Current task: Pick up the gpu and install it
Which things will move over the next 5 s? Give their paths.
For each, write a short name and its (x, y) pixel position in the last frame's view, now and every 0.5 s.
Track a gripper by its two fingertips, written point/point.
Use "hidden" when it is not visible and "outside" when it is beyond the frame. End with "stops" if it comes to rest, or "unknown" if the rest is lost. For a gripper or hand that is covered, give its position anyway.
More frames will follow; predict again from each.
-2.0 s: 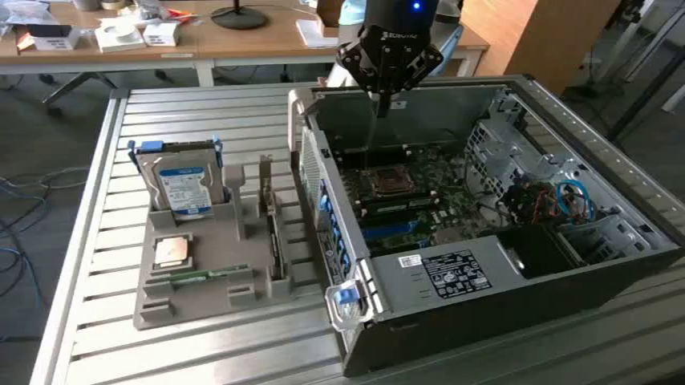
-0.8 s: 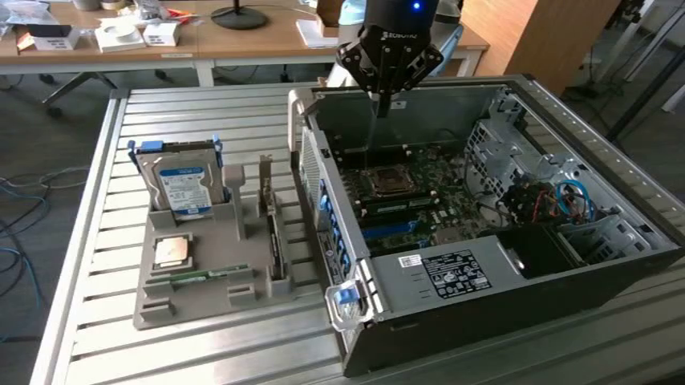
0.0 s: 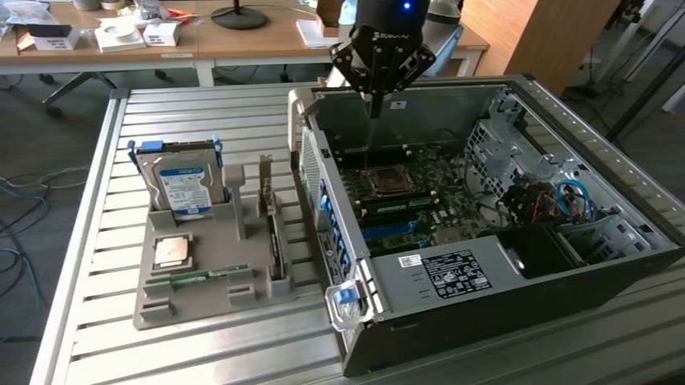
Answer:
gripper: (371, 113)/(371, 113) (362, 114)/(361, 114) (351, 115)/(351, 115) (341, 116)/(340, 116) (330, 117)/(329, 117) (320, 118)/(319, 118) (309, 120)/(308, 120) (297, 121)/(297, 121) (286, 122)/(285, 122) (276, 124)/(275, 124) (269, 125)/(268, 125)

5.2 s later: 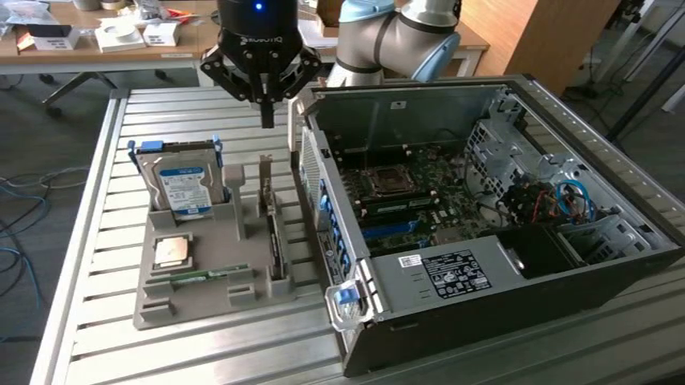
gripper: (268, 125)/(268, 125) (268, 125)/(268, 125) (268, 128)/(268, 128) (269, 133)/(269, 133) (269, 138)/(269, 138) (268, 146)/(267, 146) (267, 151)/(266, 151) stops

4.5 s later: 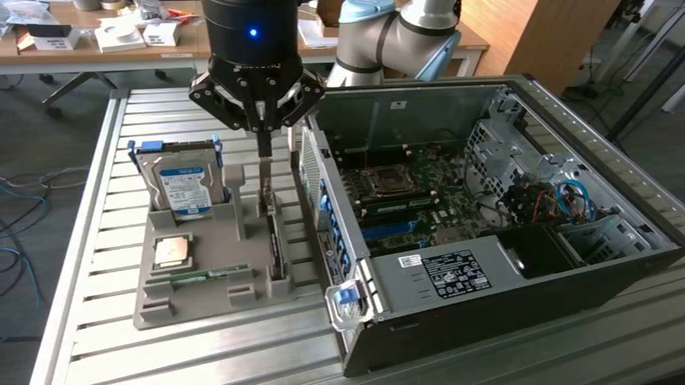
gripper: (266, 154)/(266, 154) (269, 153)/(263, 154) (277, 153)/(255, 154) (282, 152)/(249, 154) (282, 152)/(249, 155) (283, 157)/(250, 160) (283, 163)/(251, 165) (283, 168)/(251, 171) (283, 173)/(252, 176) (283, 178)/(253, 181) (284, 183)/(254, 186)

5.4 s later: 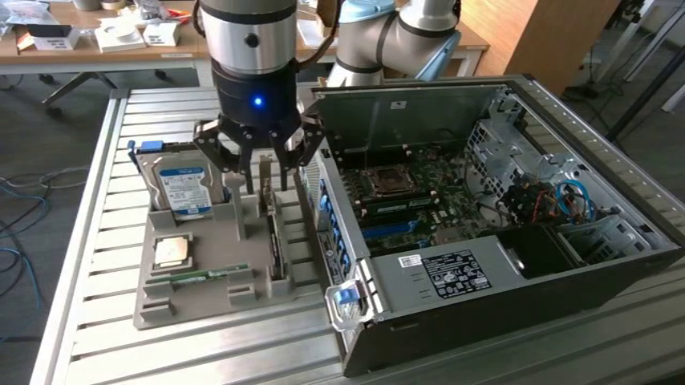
gripper: (284, 187)/(254, 190) (284, 192)/(255, 195) (284, 196)/(255, 199) (284, 201)/(256, 204) (285, 205)/(257, 208) (285, 209)/(257, 212) (285, 212)/(258, 215) (285, 214)/(258, 217) (285, 216)/(258, 219) stops

